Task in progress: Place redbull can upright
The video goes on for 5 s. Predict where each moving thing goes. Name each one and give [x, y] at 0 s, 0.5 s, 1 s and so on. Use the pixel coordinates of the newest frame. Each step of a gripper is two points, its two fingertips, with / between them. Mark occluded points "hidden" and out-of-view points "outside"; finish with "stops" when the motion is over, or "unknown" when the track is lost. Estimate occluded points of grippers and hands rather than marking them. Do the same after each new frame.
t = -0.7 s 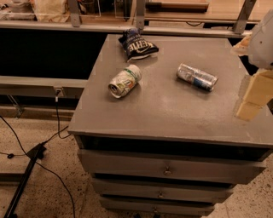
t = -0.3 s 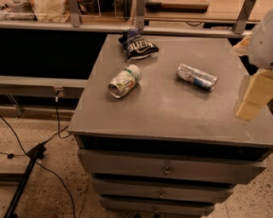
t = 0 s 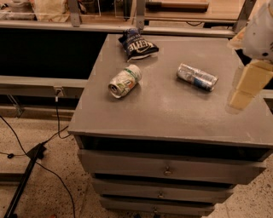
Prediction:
silver and blue Red Bull can: [197, 77] [197, 77] [197, 77] [197, 77] [197, 77] [197, 77] [197, 75] [199, 70] [203, 63] [213, 57] [222, 52]
robot gripper with yellow fingers: [232, 112]/[229, 100] [211, 93]/[209, 84] [197, 86]/[197, 76] [186, 86]/[188, 73] [175, 85]/[180, 70] [176, 87]/[182, 69] [178, 81]/[183, 67] [181, 71]/[185, 61] [185, 62]/[189, 50] [202, 50]/[203, 37] [216, 43]/[219, 28]

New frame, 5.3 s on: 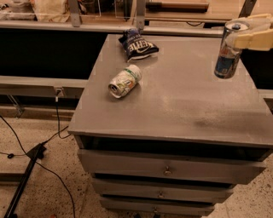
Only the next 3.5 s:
silver and blue Red Bull can: [230, 50] [231, 51] [221, 56] [209, 62] [205, 69] [206, 72] [208, 73] [208, 73]
robot gripper with yellow fingers: [228, 41]/[233, 24] [229, 43]/[234, 25] [218, 50]/[224, 32] [207, 57]/[212, 41] [202, 63]/[206, 48] [203, 63]/[209, 50] [208, 72]/[216, 49] [213, 81]/[222, 47]

